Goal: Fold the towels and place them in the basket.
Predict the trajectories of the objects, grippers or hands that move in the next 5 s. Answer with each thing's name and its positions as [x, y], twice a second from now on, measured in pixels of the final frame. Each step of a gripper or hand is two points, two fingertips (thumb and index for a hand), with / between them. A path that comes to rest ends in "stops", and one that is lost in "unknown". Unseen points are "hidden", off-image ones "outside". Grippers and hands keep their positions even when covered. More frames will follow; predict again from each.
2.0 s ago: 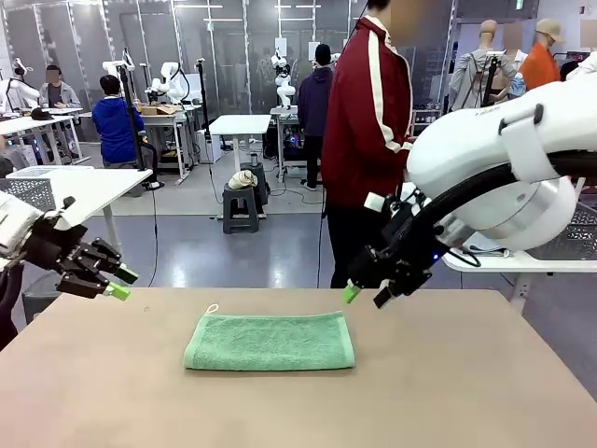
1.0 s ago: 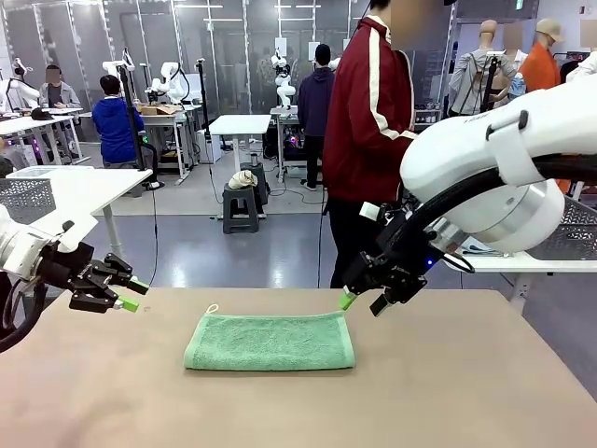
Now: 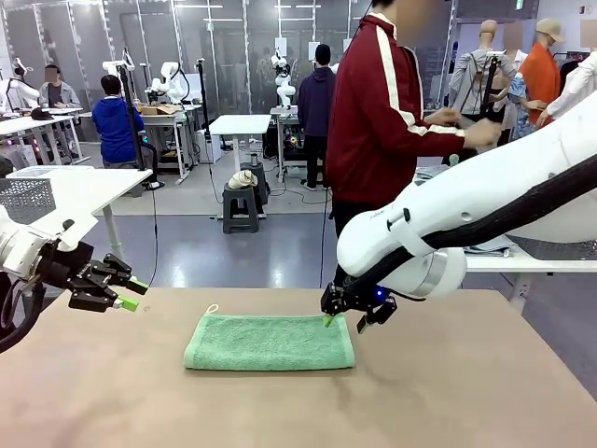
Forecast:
green towel: [270, 343] [270, 343] [270, 343] [267, 343] [269, 343] [281, 343] [290, 344] [282, 344] [263, 343] [255, 341] [252, 342]
hand on the right: [457, 113]/[460, 120] outside outside outside outside outside [431, 167]/[437, 171] outside outside outside outside
robot's right gripper: [357, 332]/[326, 324] [358, 338]/[328, 331] [354, 345]/[323, 338] [342, 346]/[324, 342] [334, 346]/[331, 346] [339, 344]/[337, 344] [358, 333]/[356, 333] [331, 314]/[328, 314] [265, 315]/[263, 315] [246, 325]/[244, 325] [244, 335]/[225, 333]

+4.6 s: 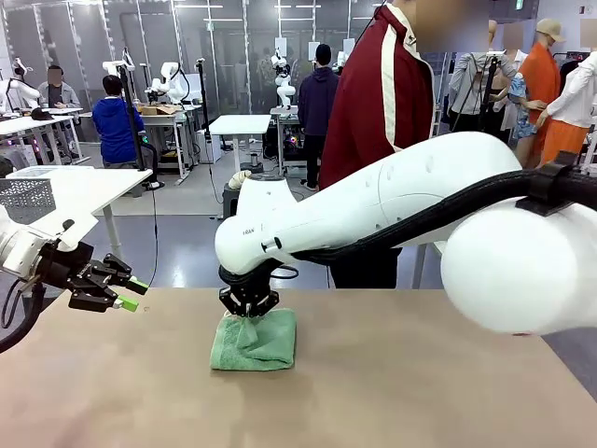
hand on the left: outside outside outside [481, 241]/[484, 250] [392, 253]/[386, 264] [415, 242]/[408, 252] [404, 244]/[396, 255] [388, 247]/[382, 258] outside [411, 262]/[402, 273] outside
robot's right gripper: [245, 327]/[242, 327] [245, 336]/[221, 334] [246, 321]/[208, 319] [305, 289]/[260, 287] [326, 293]/[281, 290] [323, 291]/[277, 288] [323, 291]/[278, 288] [319, 313]/[276, 310] [306, 333]/[267, 327] [298, 339]/[263, 332] [287, 346]/[270, 342]

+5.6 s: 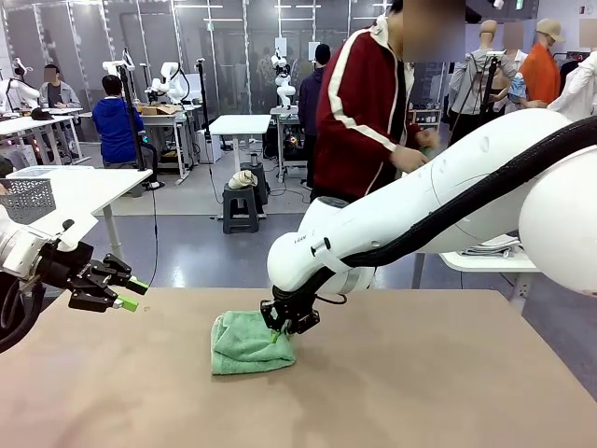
green towel: [252, 343] [304, 339] [396, 335] [453, 326] [453, 326] [452, 326] [458, 324] [468, 320] stops
green towel: [426, 163] [355, 193] [316, 225] [292, 243] [298, 271] [283, 281] [277, 268] [277, 239] [291, 221] [295, 211] [295, 211]
hand on the left: [426, 161]/[426, 170] [354, 168]/[354, 176] [305, 181]/[306, 189] [284, 199]/[284, 205] [253, 231]/[252, 240] [235, 241]/[235, 251] [227, 219]/[226, 228] [224, 175]/[223, 184] [249, 151]/[252, 163] [273, 152]/[278, 163] [276, 153]/[280, 164]
hand on the right: [431, 143]/[436, 147] [354, 156]/[359, 162] [307, 175]/[313, 181] [318, 214]/[323, 221] [331, 233]/[334, 242] [326, 243]/[328, 251] [325, 221]/[326, 230] [326, 177]/[326, 188] [314, 151]/[306, 162] [296, 149]/[289, 161] [297, 154]/[289, 163]
robot's right gripper: [278, 341]/[277, 341] [322, 335]/[319, 334] [429, 325]/[425, 324] [479, 318]/[476, 317] [478, 318]/[475, 318] [477, 324]/[474, 324] [485, 323]/[482, 323] [503, 318]/[487, 315] [519, 307]/[497, 304] [569, 264]/[528, 261] outside/[576, 217]

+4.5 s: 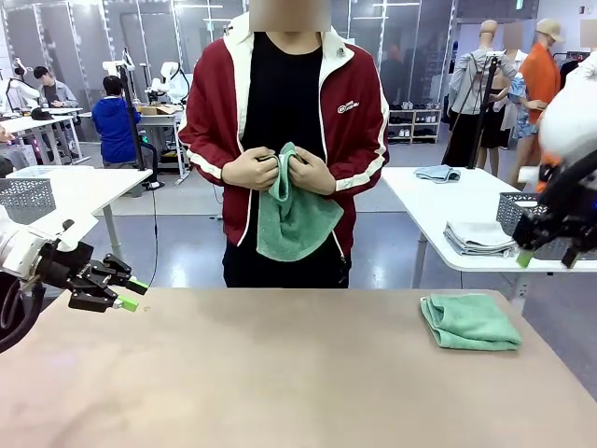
green towel: [295, 211] [295, 211] [295, 212] [293, 215] [282, 231] [266, 273] [268, 330] [269, 375] stops
hand on the left: [273, 152]/[278, 163] [276, 153]/[280, 164] [278, 154]/[282, 165] [275, 158]/[278, 169] [248, 163]/[247, 175] [211, 189]/[205, 204] [215, 251]/[207, 269] [219, 301]/[208, 321] [227, 292]/[219, 308] [234, 283]/[230, 294] [250, 284]/[246, 295]
hand on the right: [296, 149]/[289, 161] [297, 154]/[289, 163] [298, 156]/[290, 165] [294, 162]/[286, 172] [313, 165]/[307, 177] [342, 192]/[341, 207] [341, 266]/[345, 273] [340, 325]/[349, 326] [351, 293]/[358, 297] [361, 260]/[368, 269] [353, 242]/[358, 249]
robot's left gripper: [137, 308]/[147, 292] [137, 308]/[147, 292] [137, 308]/[147, 292] [137, 308]/[147, 292] [137, 308]/[147, 292] [137, 308]/[147, 292] [137, 308]/[147, 292] [137, 308]/[147, 292] [137, 308]/[147, 292] [142, 300]/[151, 283] [180, 290]/[190, 273]
robot's right gripper: [569, 264]/[528, 261] outside/[576, 217] outside/[582, 219] outside/[581, 218] outside/[581, 218] outside/[581, 218] outside/[581, 218] outside/[581, 218] outside/[581, 218] [588, 211]/[547, 220] [472, 226]/[452, 247]

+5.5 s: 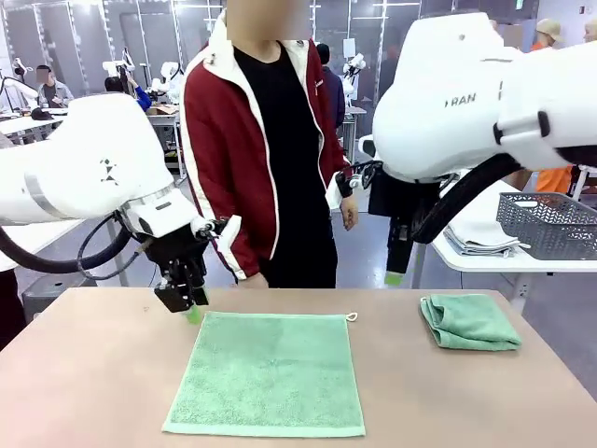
blue-gray towel: hidden hidden hidden hidden hidden hidden [432, 177] [418, 183] [412, 184] [416, 187] [420, 192]
hand on the left: [266, 285]/[261, 296] [294, 274]/[289, 284] [362, 228]/[357, 235] outside outside outside [404, 185]/[400, 194] [420, 164]/[419, 172] [428, 157]/[428, 167] [443, 172]/[440, 182] [447, 181]/[442, 193]
hand on the right: [344, 223]/[348, 230] [340, 216]/[342, 221] outside outside outside outside [410, 152]/[410, 160] [408, 145]/[411, 152] [422, 139]/[425, 146] [429, 141]/[430, 149] [430, 147]/[430, 155]
robot's left gripper: [197, 320]/[206, 303] [193, 328]/[200, 311] [193, 331]/[200, 311] [179, 361]/[192, 324] [158, 422]/[175, 377] outside/[167, 405] outside/[166, 404] outside/[172, 403] [155, 446]/[174, 397] [161, 437]/[179, 389] [162, 443]/[179, 396]
robot's right gripper: [396, 254]/[392, 282] [384, 268]/[384, 296] [380, 273]/[380, 302] [355, 331]/[359, 366] [353, 376]/[358, 416] [342, 401]/[348, 444] [342, 401]/[347, 444] [348, 402]/[354, 445] [356, 399]/[361, 441] [353, 402]/[357, 443] [351, 406]/[353, 446]

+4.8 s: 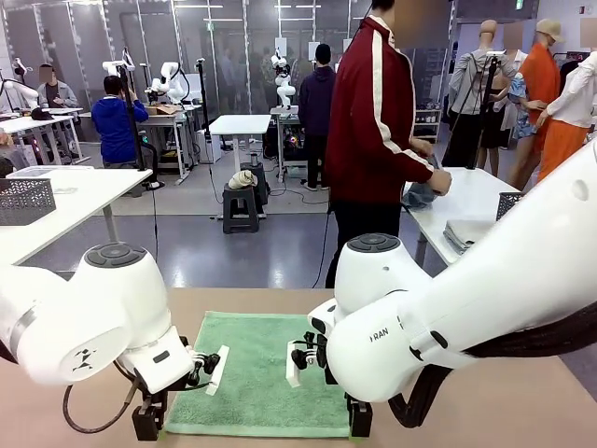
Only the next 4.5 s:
green towel: [269, 375] [269, 375] [269, 375] [270, 375] [270, 375] [271, 369] [271, 362] [271, 356] [272, 348] [274, 343]
blue-gray towel: [420, 190] [419, 195] [418, 198] [415, 199] [427, 189] [499, 161] [479, 175] [458, 189] hidden hidden
hand on the left: [450, 180]/[445, 192] [443, 182]/[439, 194] [433, 188]/[429, 199] [418, 197]/[414, 208] [469, 174]/[467, 185] [498, 139]/[496, 150] outside outside outside outside
hand on the right: [430, 147]/[430, 155] outside outside outside [447, 147]/[450, 155] [460, 118]/[464, 125] outside outside outside outside
robot's left gripper: [162, 439]/[179, 391] [164, 445]/[180, 402] [170, 435]/[179, 411] [178, 419]/[179, 415] [178, 418]/[179, 415] [179, 401]/[180, 398] [180, 377]/[181, 374] [179, 379]/[181, 376] [188, 348]/[189, 345] [203, 329]/[203, 327]
robot's right gripper: [350, 404]/[353, 444] [352, 412]/[354, 446] [351, 420]/[352, 436] [350, 421]/[350, 427] [351, 421]/[351, 424] [350, 402]/[350, 405] [348, 376]/[349, 379] [350, 378]/[350, 381] [351, 339]/[351, 341] [346, 324]/[346, 326]

